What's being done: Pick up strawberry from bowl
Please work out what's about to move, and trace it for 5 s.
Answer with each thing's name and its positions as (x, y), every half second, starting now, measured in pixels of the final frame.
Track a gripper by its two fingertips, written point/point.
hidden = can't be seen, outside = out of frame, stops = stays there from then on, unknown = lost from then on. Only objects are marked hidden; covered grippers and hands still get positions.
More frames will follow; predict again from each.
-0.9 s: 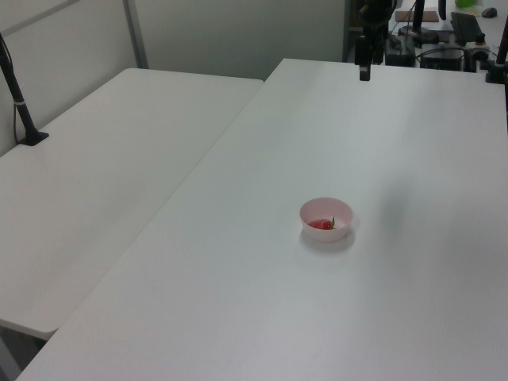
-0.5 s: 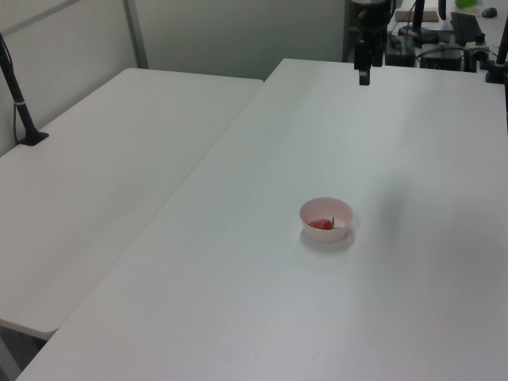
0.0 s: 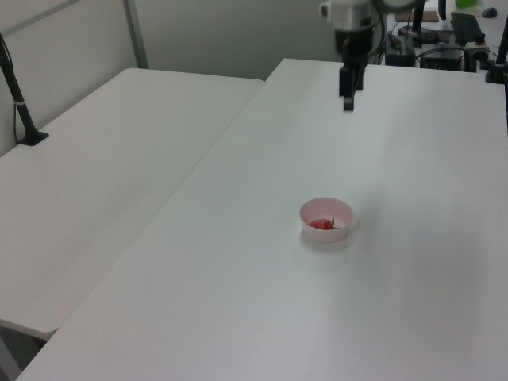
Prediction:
red strawberry: (321, 226) (321, 226) (321, 226) (321, 225) (321, 224) (322, 222) (327, 220) (328, 219) (328, 218) (323, 215) (322, 214)
pink bowl: (326, 219) (326, 219) (326, 219) (326, 212) (325, 209) (326, 208) (337, 214) (337, 214) (337, 214) stops
gripper: (358, 91)/(350, 109) (329, 168)/(327, 190) (321, 199)/(318, 219) (321, 212)/(318, 232) (321, 215)/(319, 234) (320, 213)/(318, 231) (318, 198)/(314, 213) (331, 195)/(329, 211) (334, 208)/(331, 222) (333, 214)/(329, 228) (333, 216)/(330, 226)

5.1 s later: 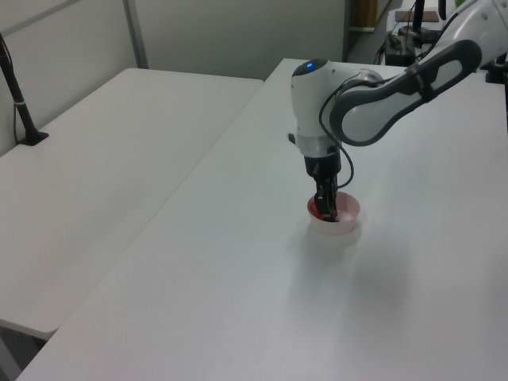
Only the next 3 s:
red strawberry: (322, 214) (325, 156) (352, 100) (363, 89) (358, 128) (358, 142) (360, 142)
gripper: (332, 214)/(329, 224) (333, 161)/(330, 169) (360, 95)/(358, 101) (367, 96)/(366, 102) (363, 133)/(362, 141) (359, 110)/(353, 126) (372, 63)/(366, 81)

